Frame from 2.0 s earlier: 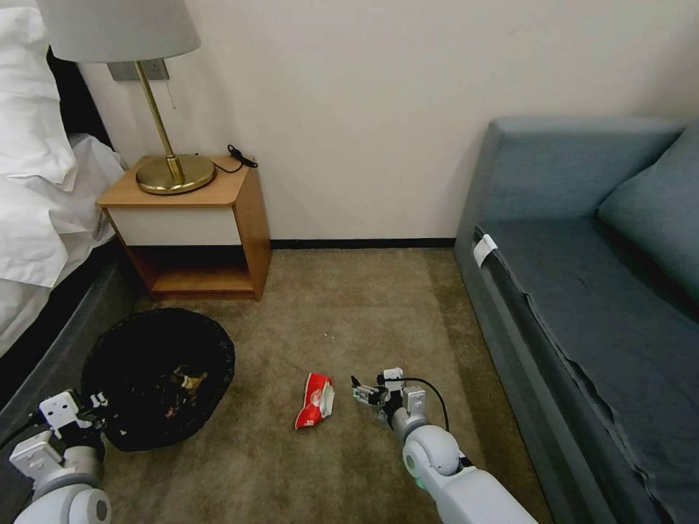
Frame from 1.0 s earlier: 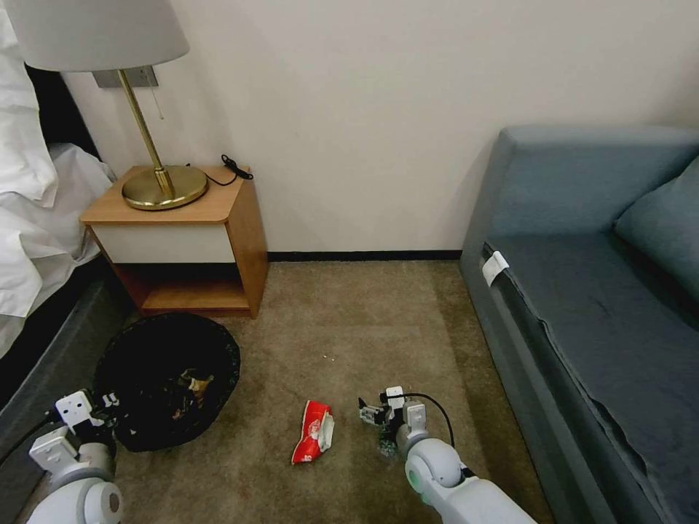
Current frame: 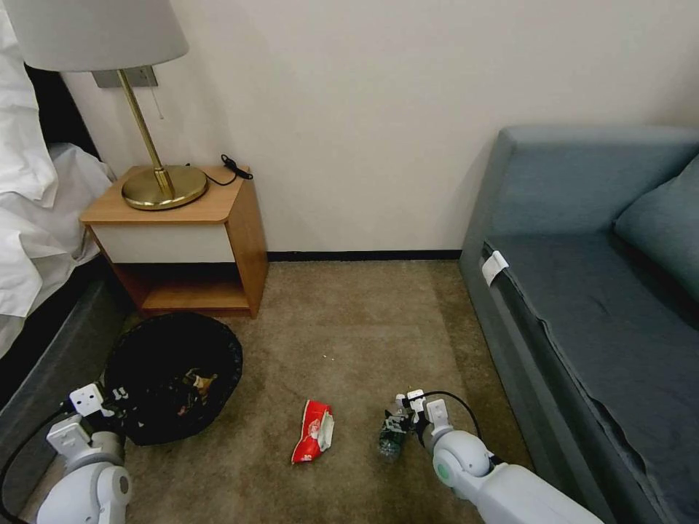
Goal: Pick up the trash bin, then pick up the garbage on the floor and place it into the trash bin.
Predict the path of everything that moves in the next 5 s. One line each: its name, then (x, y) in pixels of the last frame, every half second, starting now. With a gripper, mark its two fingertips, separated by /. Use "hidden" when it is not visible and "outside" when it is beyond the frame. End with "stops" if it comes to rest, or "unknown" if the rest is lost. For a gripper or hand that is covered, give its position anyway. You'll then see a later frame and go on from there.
black-lined trash bin: (173, 379) (173, 376) (176, 376) (178, 376) (180, 375) (183, 374) (192, 370) (196, 372) (198, 373) (189, 372) (177, 370)
clear plastic bottle: (393, 429) (393, 429) (393, 428) (397, 425) (390, 403) (341, 336) (253, 318) (225, 329) (211, 361) (187, 389) (176, 384)
robot's left gripper: (116, 379)/(117, 379) (114, 378)/(116, 378) (118, 379)/(119, 378) (120, 379)/(122, 378) (121, 378)/(122, 377) (125, 376)/(126, 375) (137, 371)/(138, 370) (141, 372)/(142, 371) (142, 373)/(143, 372) (125, 377)/(126, 376) (118, 374)/(119, 373)
robot's right gripper: (420, 402)/(386, 412) (415, 407)/(382, 418) (414, 414)/(381, 425) (404, 417)/(388, 423) (394, 398)/(387, 401) (336, 322)/(328, 326) (244, 315)/(235, 321) (217, 335)/(208, 341) (237, 333)/(208, 353) (279, 323)/(243, 344) (332, 352)/(298, 367)

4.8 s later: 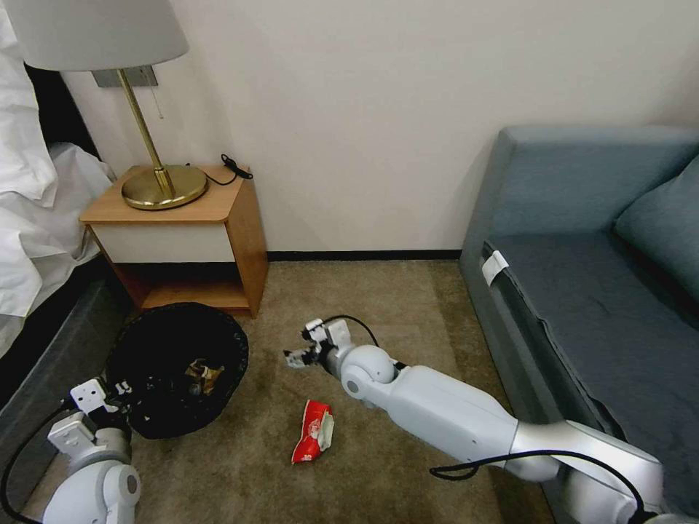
black-lined trash bin: (177, 370) (178, 369) (180, 370) (183, 370) (185, 371) (185, 371) (185, 371) (186, 373) (189, 373) (192, 372) (199, 372)
red and white snack bag: (313, 431) (313, 431) (313, 431) (313, 431) (313, 431) (313, 431) (315, 418) (330, 354) (282, 345) (217, 351) (212, 353)
robot's left gripper: (119, 376)/(120, 375) (118, 374)/(120, 373) (120, 375)/(122, 375) (123, 377)/(124, 376) (125, 376)/(126, 376) (127, 377)/(128, 376) (127, 377)/(128, 376) (128, 379)/(129, 378) (132, 378)/(134, 377) (137, 376)/(138, 375) (143, 376)/(144, 375)
robot's right gripper: (318, 334)/(284, 351) (339, 384)/(306, 399) (337, 408)/(304, 422) (340, 422)/(306, 434) (334, 429)/(307, 440) (325, 432)/(317, 435) (324, 427)/(323, 427) (345, 364)/(345, 364) (295, 314)/(295, 314) (219, 352)/(219, 352) (233, 348)/(226, 353)

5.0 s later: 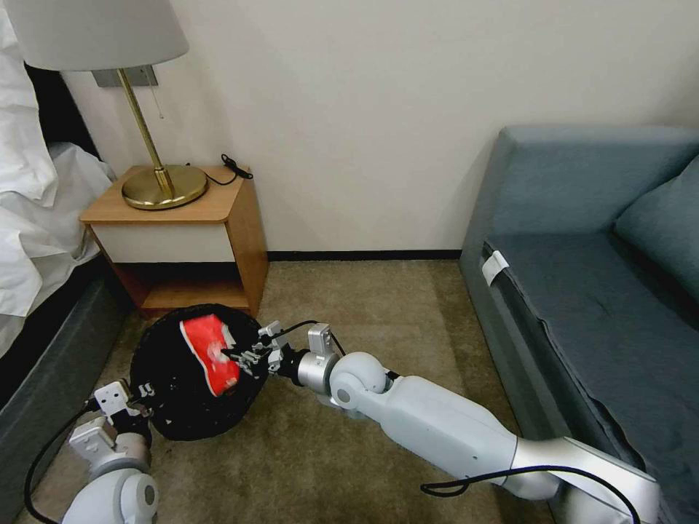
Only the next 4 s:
black-lined trash bin: (199, 372) (198, 373) (194, 372) (205, 373) (216, 386) (224, 397) (226, 392) stops
clear plastic bottle: hidden (192, 392) (192, 389) (209, 394) (222, 407) (230, 418) (230, 411) stops
red and white snack bag: (212, 353) (217, 364) (221, 363) (237, 364) (247, 377) (255, 389) (258, 384) stops
robot's left gripper: (143, 376)/(144, 375) (141, 378)/(142, 377) (136, 378)/(137, 377) (149, 385)/(150, 384) (181, 408)/(182, 407) (170, 419)/(181, 408) (120, 424)/(159, 394) (90, 405)/(143, 374) (128, 332)/(184, 324)
robot's right gripper: (233, 348)/(226, 353) (253, 324)/(226, 339) (392, 320)/(356, 331) (438, 359)/(402, 367) (438, 359)/(402, 367) (432, 361)/(395, 368) (431, 360)/(394, 367) (430, 355)/(393, 362) (419, 336)/(382, 339)

